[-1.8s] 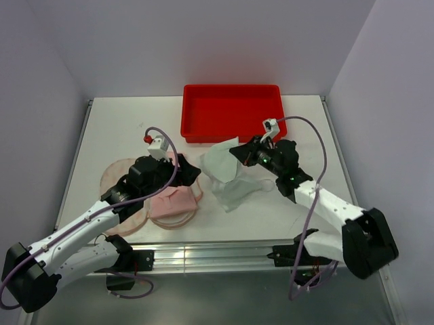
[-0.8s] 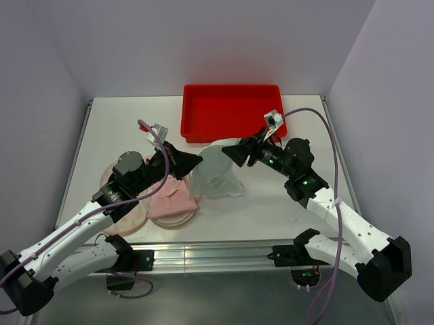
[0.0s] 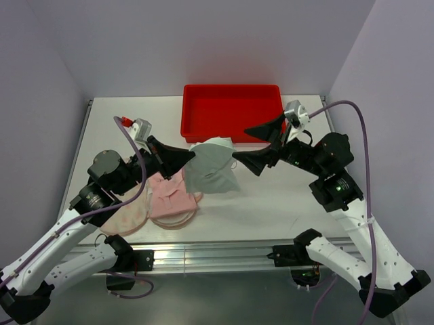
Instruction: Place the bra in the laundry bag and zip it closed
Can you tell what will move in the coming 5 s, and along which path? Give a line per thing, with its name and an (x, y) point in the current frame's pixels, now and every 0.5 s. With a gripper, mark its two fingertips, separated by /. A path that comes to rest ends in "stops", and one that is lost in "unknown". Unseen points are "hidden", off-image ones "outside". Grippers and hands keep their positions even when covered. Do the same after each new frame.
pale green bra: (212, 167) (212, 169) (202, 173) (167, 173) (157, 188) (163, 186) stops
robot's left gripper: (194, 152)/(194, 152) (194, 152)/(194, 152) (164, 138)/(182, 147) (124, 140)/(145, 145) (125, 147)/(147, 151) (137, 148)/(157, 151) (149, 149)/(167, 152) (163, 148)/(176, 148) (128, 150)/(134, 147) (99, 188)/(107, 178) (91, 196)/(100, 186)
robot's right gripper: (233, 151)/(243, 130) (208, 161)/(213, 145) (199, 149)/(199, 149) (160, 156)/(160, 156) (144, 164)/(144, 164) (155, 155)/(155, 155) (159, 157)/(164, 156) (172, 146)/(188, 144) (198, 174)/(210, 173) (207, 176)/(219, 172) (211, 177)/(222, 174)

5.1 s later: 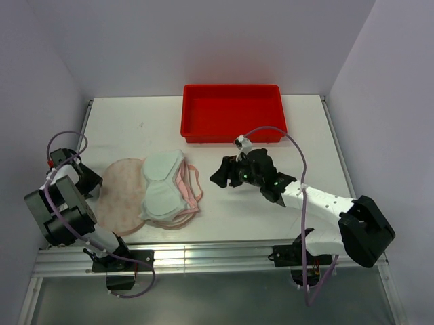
pale green bra: (163, 187) (163, 187) (163, 187) (165, 187) (171, 187) (174, 185) (178, 183) (179, 182) (191, 186) (196, 188) (200, 190)
pink bra: (174, 188) (174, 188) (174, 188) (174, 188) (176, 187) (177, 187) (179, 186) (181, 184) (193, 188) (198, 190) (204, 192)
floral laundry bag: (148, 193) (146, 193) (150, 190) (159, 190) (168, 187) (171, 186) (173, 185) (176, 183) (188, 189) (193, 191) (198, 193)
robot's left gripper: (91, 196)/(100, 186) (101, 185)/(101, 185) (122, 168)/(122, 168) (142, 162)/(142, 162) (174, 157)/(174, 157) (183, 162)/(183, 162) (189, 164)/(189, 164) (187, 162)/(193, 159) (175, 141)/(187, 140) (177, 148)/(189, 149) (182, 157)/(182, 157)
robot's right gripper: (211, 178)/(222, 175) (213, 182)/(219, 181) (211, 184)/(216, 184) (190, 178)/(192, 178) (186, 180)/(188, 179) (190, 178)/(200, 175) (196, 181)/(207, 179) (194, 184)/(194, 184) (209, 193)/(209, 193) (215, 198)/(215, 198) (218, 198)/(218, 198)

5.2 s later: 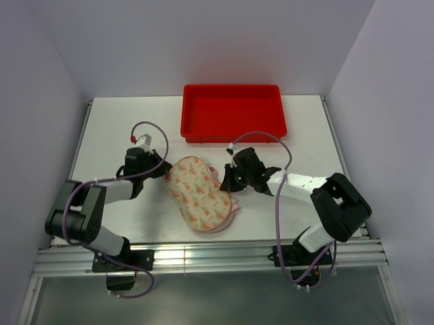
pale green bra: (202, 191) hidden (207, 175) hidden hidden hidden hidden hidden hidden hidden hidden
pink bra: (206, 192) hidden (212, 173) (212, 173) (210, 173) (207, 170) (207, 169) (207, 167) hidden hidden hidden
floral laundry bag: (200, 194) (208, 181) (211, 177) (211, 177) (210, 176) (209, 172) (210, 170) (209, 168) (208, 166) stops
robot's left gripper: (171, 165)/(171, 165) (169, 193)/(173, 190) (163, 173)/(175, 168) (176, 166)/(184, 165) (181, 168)/(181, 168) (180, 171)/(180, 171) (180, 172)/(180, 171) (178, 172)/(180, 171) (177, 171)/(180, 170) (168, 168)/(182, 164) (189, 199)/(195, 199)
robot's right gripper: (221, 188)/(221, 188) (215, 152)/(215, 152) (215, 154)/(215, 154) (214, 155)/(214, 155) (207, 159)/(225, 156) (205, 196)/(220, 199) (192, 187)/(204, 193) (190, 178)/(202, 185) (193, 175)/(202, 183) (195, 177)/(198, 180) (195, 177)/(198, 179)

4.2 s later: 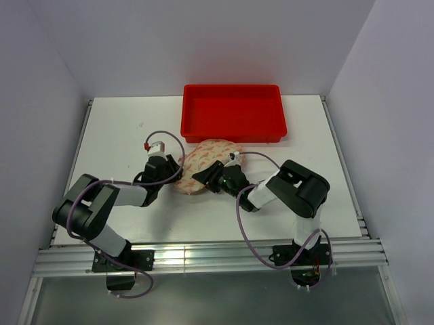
floral laundry bag: (208, 166) (207, 166) (205, 165) (204, 165) (204, 165) (205, 166) (207, 168) (211, 169) (219, 168) (216, 169) (207, 172)
robot's left gripper: (175, 171)/(182, 169) (169, 167)/(184, 164) (187, 207)/(195, 207) (189, 201)/(197, 201) (191, 198)/(193, 198) (191, 194)/(191, 194) (186, 196)/(186, 196) (195, 203)/(195, 203) (211, 202)/(211, 202) (214, 205)/(214, 205) (194, 206)/(194, 206)
robot's right gripper: (194, 175)/(198, 179) (195, 177)/(198, 179) (195, 177)/(198, 179) (195, 177)/(198, 180) (195, 178)/(197, 180) (196, 180)/(197, 181) (201, 183)/(203, 184) (207, 185)/(214, 186) (216, 196)/(227, 201) (220, 200)/(220, 200) (226, 203)/(226, 203)

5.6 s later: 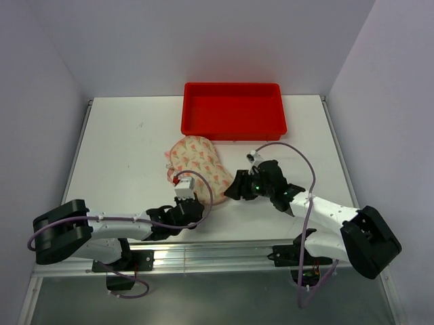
pale green bra: hidden hidden (193, 177) (193, 177) (194, 177) (195, 173) (199, 165) (204, 161) (194, 179) (193, 179) hidden
pink bra: (195, 171) (194, 171) (192, 174) (193, 174) (194, 174) (194, 172) (194, 167) (196, 164) (191, 176) stops
floral laundry bag: (199, 171) (197, 171) (197, 173) (198, 173) (199, 172) (201, 170) (202, 164) (204, 159) (198, 174) (195, 175) (194, 174)
robot's left gripper: (203, 206)/(203, 206) (191, 196)/(210, 197) (160, 179)/(168, 175) (153, 184)/(162, 177) (160, 183)/(170, 175) (171, 176)/(171, 176) (173, 149)/(173, 149) (184, 142)/(184, 142) (169, 183)/(180, 179) (180, 207)/(188, 204) (193, 204)/(199, 202)
robot's right gripper: (225, 192)/(235, 192) (219, 179)/(224, 178) (190, 172)/(193, 170) (174, 178)/(180, 174) (180, 175)/(180, 175) (182, 169)/(182, 169) (207, 146)/(207, 146) (213, 140)/(213, 140) (197, 179)/(197, 179) (194, 184)/(205, 181) (218, 202)/(227, 202)

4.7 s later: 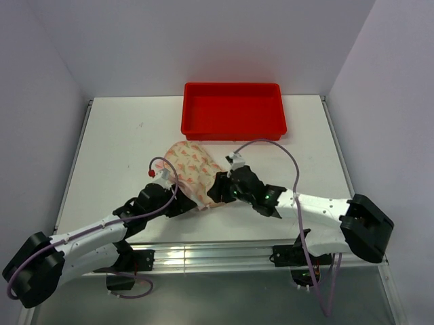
pink bra: (188, 177) (188, 176) (189, 174) (187, 172) (186, 171) (184, 171) (184, 171) (182, 171) (182, 171) (182, 172) (183, 176)
robot's left gripper: (188, 206)/(196, 204) (194, 205)/(199, 204) (196, 200)/(196, 200) (197, 197)/(197, 197) (193, 190)/(193, 190) (200, 191)/(200, 191) (188, 195)/(198, 192) (195, 206)/(203, 205) (203, 200)/(208, 200) (205, 199)/(205, 199) (183, 191)/(183, 191)
robot's right gripper: (208, 193)/(217, 191) (214, 198)/(225, 200) (210, 198)/(219, 202) (212, 196)/(215, 197) (210, 197)/(210, 197) (206, 197)/(206, 197) (207, 195)/(207, 195) (208, 195)/(208, 195) (208, 195)/(208, 195) (209, 194)/(209, 194) (221, 190)/(221, 190)

